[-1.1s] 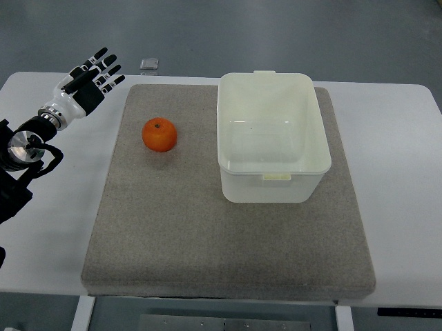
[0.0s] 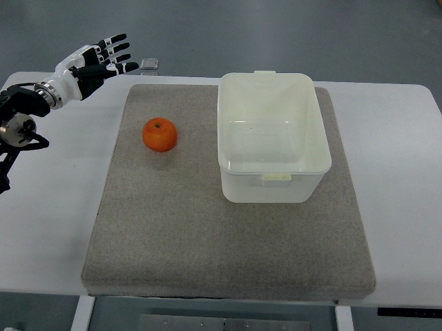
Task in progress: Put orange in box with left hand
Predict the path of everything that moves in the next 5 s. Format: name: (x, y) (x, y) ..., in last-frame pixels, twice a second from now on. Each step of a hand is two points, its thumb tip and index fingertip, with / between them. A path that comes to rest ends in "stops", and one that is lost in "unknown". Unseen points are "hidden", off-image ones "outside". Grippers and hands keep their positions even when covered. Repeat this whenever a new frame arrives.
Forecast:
orange: (160, 134) (160, 134) (160, 134) (160, 134) (160, 134) (155, 115) (170, 86) (204, 69) (262, 101) (268, 117) (272, 132)
left robot hand: (137, 66)/(125, 36) (140, 101)/(143, 51) (136, 156)/(166, 109) (148, 154)/(175, 113) (155, 154)/(178, 123) (152, 135)/(173, 106) (166, 108)/(191, 76) (197, 93)/(229, 60) (251, 123)/(287, 94) (258, 132)/(299, 100) (263, 137)/(308, 99)

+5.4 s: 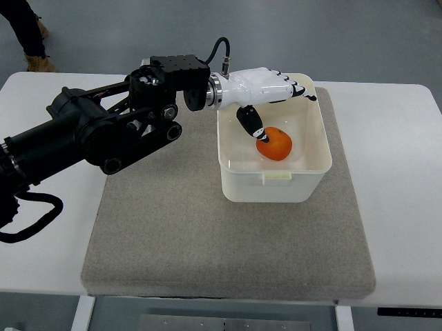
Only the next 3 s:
orange: (274, 143) (246, 172) (241, 178) stops
left robot hand: (267, 141)/(316, 99) (270, 90)/(287, 25) (218, 58)/(208, 11) (166, 51)/(158, 25) (138, 45)/(136, 30) (122, 34)/(118, 21) (119, 39)/(117, 25)

